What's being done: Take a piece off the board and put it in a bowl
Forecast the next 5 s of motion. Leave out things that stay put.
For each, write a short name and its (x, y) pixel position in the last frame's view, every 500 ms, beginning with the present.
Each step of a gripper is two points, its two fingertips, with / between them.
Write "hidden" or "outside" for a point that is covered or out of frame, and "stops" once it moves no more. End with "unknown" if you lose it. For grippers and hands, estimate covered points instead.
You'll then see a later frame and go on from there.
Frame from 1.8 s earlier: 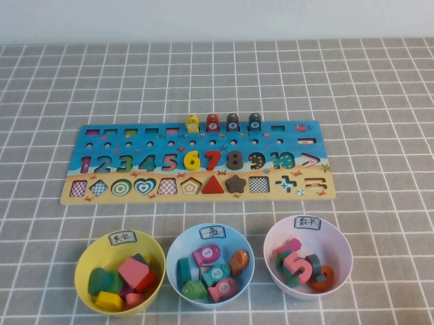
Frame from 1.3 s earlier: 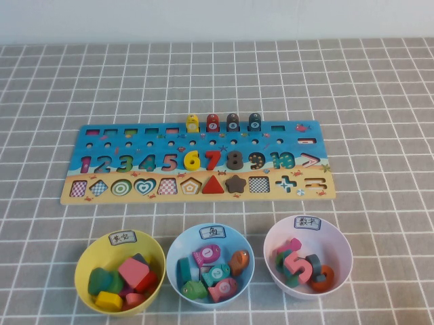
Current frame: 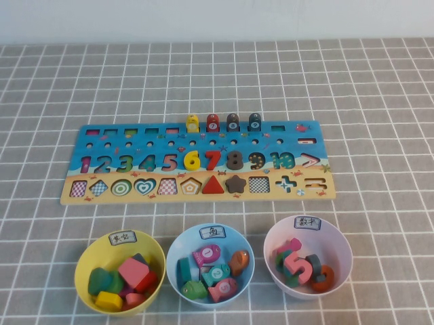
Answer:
robot's right gripper: outside outside (310, 164)/(310, 164) (241, 132)/(245, 131) (244, 119)/(262, 117) (244, 118)/(261, 116) (248, 111)/(266, 109) (246, 108)/(263, 106) (246, 117)/(263, 115) (245, 118)/(262, 117) (246, 121)/(262, 120)

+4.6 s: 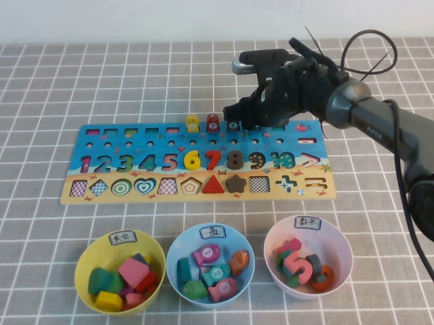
dark teal fish piece numbered 9: (255, 122) (255, 122) (255, 122) (256, 119) (259, 108) (252, 104) (244, 97) (285, 140) (331, 236) hidden hidden
robot's right gripper: (246, 120)/(262, 119) (247, 121)/(261, 120) (248, 121)/(260, 120) (248, 120)/(260, 119) (254, 103)/(266, 101) (248, 101)/(261, 99) (226, 92)/(240, 88) (280, 125)/(297, 119) (312, 239)/(330, 232) (250, 270)/(267, 262) (252, 270)/(269, 262)

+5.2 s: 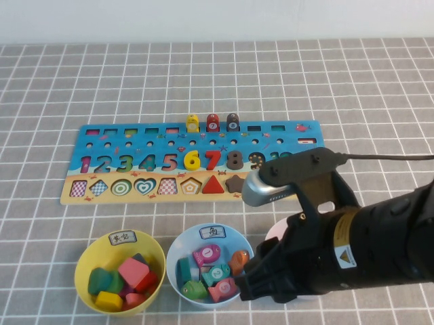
robot's right gripper: (253, 273)/(270, 265) (225, 278)/(242, 272) (206, 272)/(222, 265) (208, 277)/(223, 270) (201, 276)/(228, 264) (218, 261)/(223, 258) (288, 303)/(289, 303) outside outside outside outside

